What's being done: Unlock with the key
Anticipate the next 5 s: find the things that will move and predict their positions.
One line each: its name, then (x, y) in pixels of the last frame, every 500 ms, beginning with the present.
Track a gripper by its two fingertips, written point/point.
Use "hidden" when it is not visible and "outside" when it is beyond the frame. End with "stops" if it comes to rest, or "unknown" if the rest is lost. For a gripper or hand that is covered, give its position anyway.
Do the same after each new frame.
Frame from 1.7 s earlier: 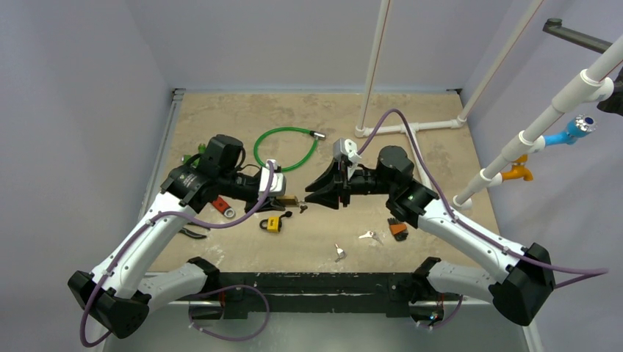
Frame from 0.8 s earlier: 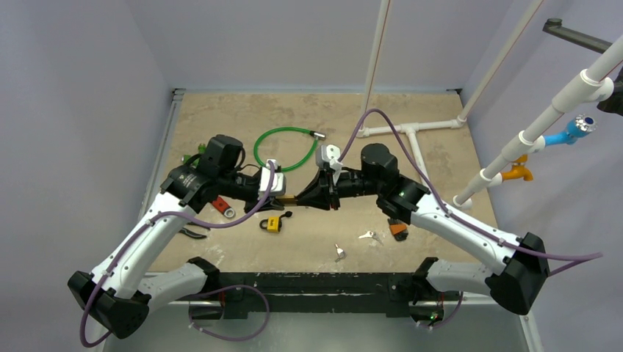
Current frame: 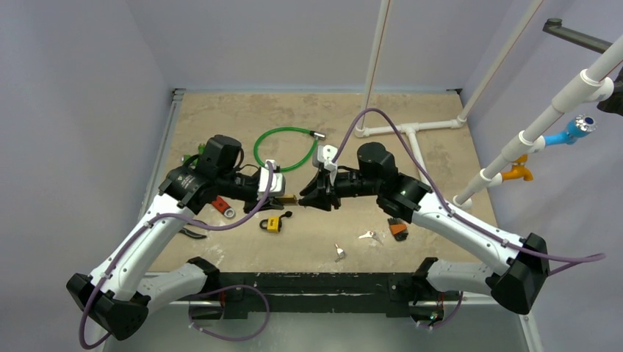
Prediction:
brass padlock: (281, 199) (281, 198) (281, 197) (287, 199) (296, 203) stops
small keys on a ring: (303, 203) (308, 202) (313, 201) (319, 201) (325, 201) (323, 201) (323, 200) (323, 201) (322, 202) (320, 203) (316, 204)
robot's left gripper: (284, 200)/(284, 206) (285, 199)/(284, 205) (283, 202)/(282, 208) (302, 186)/(304, 201) (318, 173)/(319, 192) (321, 187)/(319, 201) (321, 194)/(320, 201) (320, 196)/(319, 197) (312, 196)/(312, 197) (308, 198)/(308, 199) (306, 197)/(305, 199)
robot's right gripper: (299, 201)/(300, 194) (302, 196)/(302, 193) (311, 194)/(311, 191) (321, 196)/(322, 193) (325, 195)/(326, 193) (321, 195)/(322, 192) (319, 193)/(320, 191) (319, 194)/(320, 191) (321, 197)/(321, 194) (317, 202)/(321, 189) (313, 201)/(315, 193)

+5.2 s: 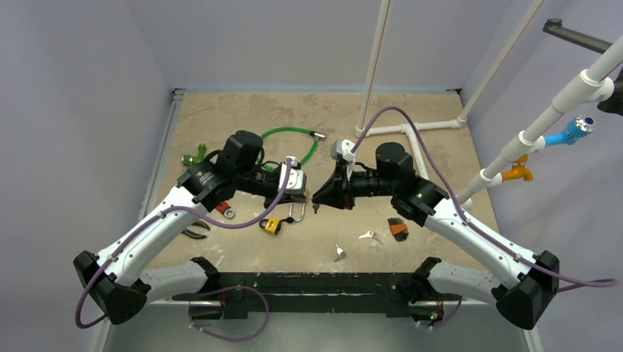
yellow and black padlock: (273, 226) (273, 226) (273, 226) (272, 225) (272, 221) (274, 214) (275, 208) (274, 188) (269, 179) stops
small keys on a ring: (314, 204) (316, 207) (321, 211) (327, 210) (329, 207) (328, 204) (328, 201) (321, 193) (308, 191) (295, 190) (288, 187)
robot's left gripper: (305, 199)/(305, 200) (305, 196)/(304, 202) (284, 192)/(282, 220) (276, 214)/(267, 236) (278, 219)/(273, 230) (279, 192)/(276, 207) (281, 193)/(278, 208) (282, 184)/(278, 198) (265, 168)/(263, 183) stops
robot's right gripper: (312, 199)/(313, 197) (312, 199)/(312, 199) (320, 209)/(320, 208) (326, 206)/(327, 206) (333, 203)/(333, 202) (335, 200)/(335, 199) (331, 197)/(331, 196) (322, 190)/(323, 190) (311, 189)/(311, 188) (294, 186)/(294, 185) (287, 182)/(287, 182)

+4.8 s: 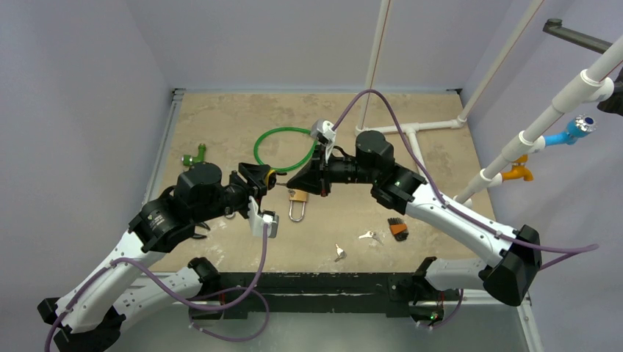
small keys on a ring: (288, 188) (287, 186) (286, 184) (284, 182) (282, 180) (280, 178) (279, 180) (278, 183) (277, 184) (277, 190) (280, 201)
robot's left gripper: (269, 168)/(266, 183) (270, 166)/(267, 180) (269, 165)/(267, 180) (268, 164)/(266, 179) (268, 163)/(266, 178) (265, 160)/(264, 175) (264, 161)/(263, 176) (266, 165)/(263, 180) (264, 164)/(263, 179) (264, 168)/(262, 184) (276, 180)/(270, 193)
robot's right gripper: (288, 183)/(288, 183) (286, 181)/(286, 180) (284, 180)/(284, 180) (283, 176)/(283, 176) (280, 176)/(281, 175) (278, 174)/(278, 174) (277, 176)/(277, 175) (275, 179)/(276, 178) (273, 179)/(273, 179) (272, 184)/(272, 183) (276, 201)/(276, 200)

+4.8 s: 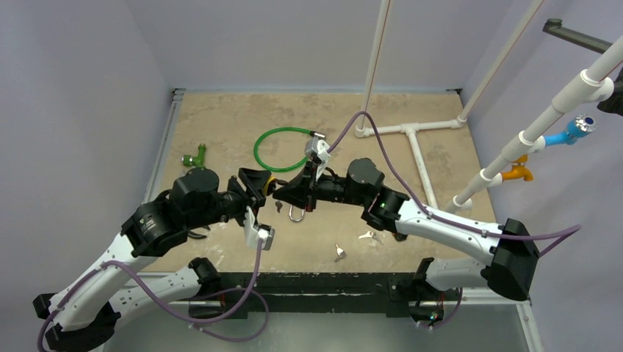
yellow and black padlock: (268, 186) (274, 194) (279, 194) (281, 183) (279, 187) (278, 191) (277, 193) (277, 189) (276, 186) stops
small keys on a ring: (276, 200) (288, 202) (295, 205) (295, 211) (291, 213) (287, 215) (285, 215) (292, 208) (295, 198) (294, 192) (293, 191)
robot's left gripper: (272, 175)/(267, 189) (283, 183)/(277, 194) (281, 192)/(273, 200) (284, 163)/(281, 177) (282, 171)/(279, 186) (283, 178)/(279, 192) (280, 182)/(275, 195) (279, 185)/(273, 197) (277, 174)/(274, 188) stops
robot's right gripper: (272, 195)/(273, 194) (287, 206)/(287, 205) (295, 199)/(295, 198) (292, 210)/(292, 210) (287, 211)/(287, 210) (282, 211)/(282, 210) (281, 209)/(281, 208) (287, 199)/(287, 199) (293, 194)/(293, 193) (292, 186)/(293, 186) (290, 185)/(290, 185)

